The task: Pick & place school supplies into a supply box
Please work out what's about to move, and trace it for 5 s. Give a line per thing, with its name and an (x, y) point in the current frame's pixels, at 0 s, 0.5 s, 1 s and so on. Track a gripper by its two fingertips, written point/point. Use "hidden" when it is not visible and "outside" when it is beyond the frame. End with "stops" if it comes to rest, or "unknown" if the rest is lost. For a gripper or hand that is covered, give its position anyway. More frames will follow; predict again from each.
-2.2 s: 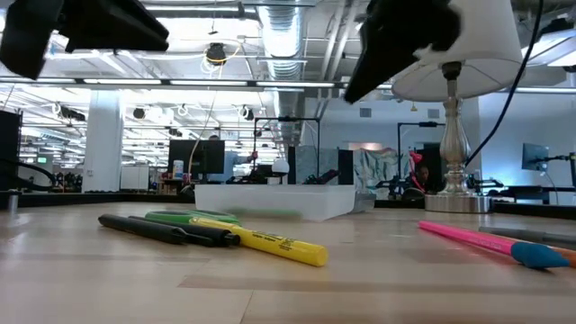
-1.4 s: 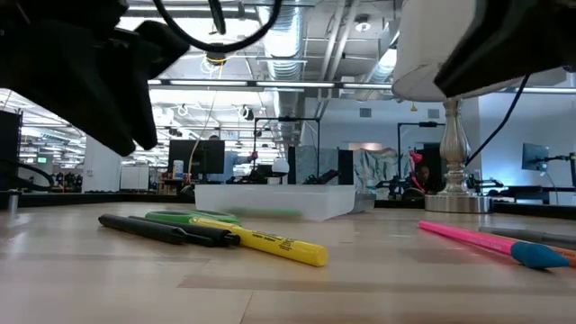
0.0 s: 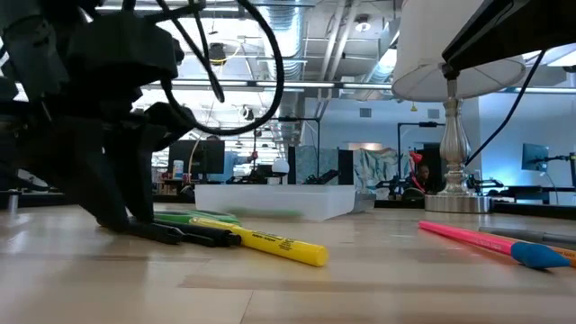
black felt-tip pen: (140, 229) (122, 229) (105, 229) (98, 229) (90, 229) (79, 229) (85, 201) (203, 126) (258, 139) (281, 150) hidden
robot's left gripper: (146, 223)/(130, 229) (120, 234)/(103, 239) (69, 247)/(48, 251) (71, 248)/(50, 253) (62, 251)/(57, 252) (64, 250)/(58, 252) (77, 203)/(72, 204) (196, 130)/(194, 132) (261, 137)/(260, 139) (276, 153)/(276, 155) (278, 155)/(276, 159)
robot's right gripper: (452, 65)/(446, 59) (452, 65)/(446, 60) (451, 65)/(446, 59) (451, 65)/(446, 59) (451, 65)/(446, 59) (451, 65)/(446, 59) (451, 65)/(446, 59) (443, 69)/(438, 63) (435, 73)/(431, 67) stops

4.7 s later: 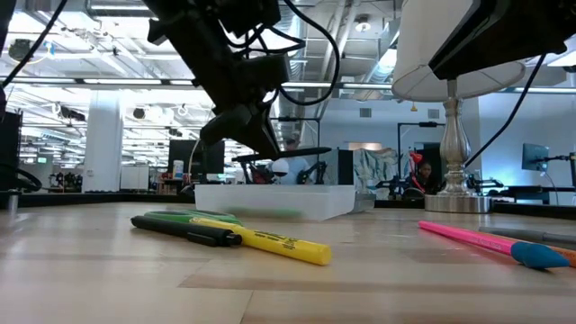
robot's left gripper: (277, 156)/(277, 158) (278, 154)/(276, 160) (263, 159)/(260, 165) (207, 141)/(198, 149) (194, 131)/(185, 140) (196, 132)/(187, 141) (196, 132)/(188, 140) (202, 132)/(194, 141) stops
robot's right gripper: (436, 75)/(432, 69) (436, 75)/(432, 69) (438, 76)/(434, 71) (458, 99)/(453, 96) (546, 150)/(541, 153) outside outside outside outside outside outside

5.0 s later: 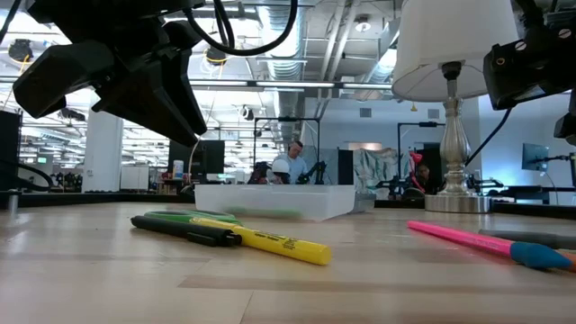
gray marker: (533, 238) (533, 238) (542, 233) (501, 216) (426, 192) (351, 167) (307, 157) (289, 157) hidden hidden hidden
robot's left gripper: (203, 133)/(195, 142) (203, 133)/(195, 142) (203, 133)/(195, 142) (207, 128)/(200, 137) (198, 129)/(192, 139) (161, 132)/(158, 142) (157, 128)/(153, 138) (160, 121)/(156, 131) (160, 121)/(157, 131) (162, 119)/(160, 129) (188, 127)/(183, 137)
robot's right gripper: outside outside outside outside (469, 150)/(469, 149) (338, 149)/(338, 148) (295, 156)/(296, 156) (288, 157)/(290, 157) (286, 156)/(291, 155) (290, 144)/(294, 143) (334, 107)/(336, 103)

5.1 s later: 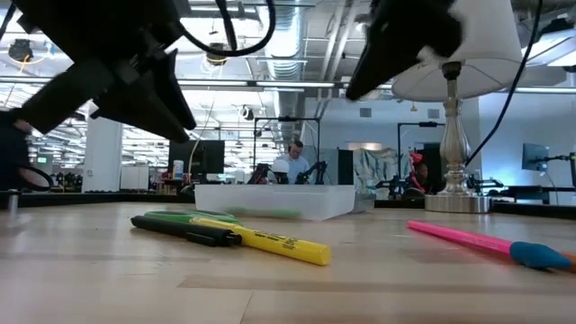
black retractable pen: (186, 230) (186, 230) (186, 230) (186, 230) (186, 230) (184, 230) (181, 230) (178, 229) (128, 232) (78, 234) (67, 235)
yellow highlighter: (262, 240) (262, 240) (262, 240) (262, 240) (262, 240) (266, 239) (274, 236) (281, 233) stops
robot's left gripper: (193, 128)/(187, 138) (179, 153)/(165, 161) (183, 152)/(164, 157) (178, 190)/(159, 196) (185, 210)/(167, 217) (178, 228)/(160, 235) (169, 239)/(157, 243) (139, 254)/(133, 255) (39, 258)/(32, 259) (30, 240)/(22, 241) (36, 238)/(28, 239)
robot's right gripper: (349, 99)/(349, 94) (426, 48)/(422, 42) outside outside outside outside outside stops

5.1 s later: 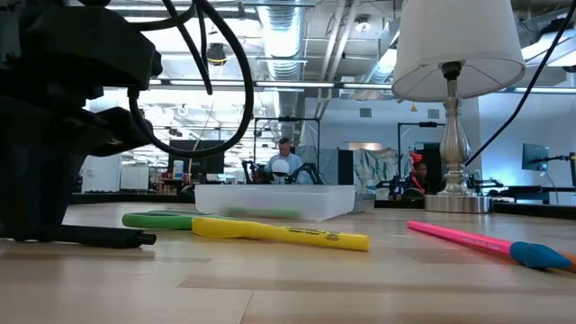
black retractable pen: (67, 235) (111, 181) (211, 154) (251, 153) (272, 156) (284, 157) hidden hidden hidden hidden hidden
robot's left gripper: (37, 237)/(29, 238) (89, 188)/(84, 189) (211, 155)/(210, 156) (277, 148)/(276, 149) (279, 160)/(279, 161) (280, 157)/(278, 162) (257, 169)/(251, 173) (224, 137)/(214, 146) (205, 135)/(198, 145) stops
robot's right gripper: outside outside outside outside outside outside (495, 1)/outside (490, 119)/(487, 121) (475, 140)/(476, 145) (484, 181)/(484, 181) (499, 218)/(498, 215)

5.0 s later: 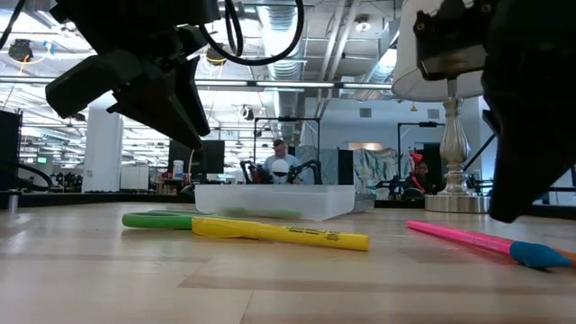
orange pencil: (522, 248) (522, 248) (519, 248) (518, 248) (517, 248) (513, 239) (524, 237) stops
robot's right gripper: (499, 218)/(498, 215) (501, 221)/(501, 218) (518, 247)/(518, 243) (483, 226)/(485, 225) (482, 243)/(485, 242) (533, 258)/(532, 253) outside stops

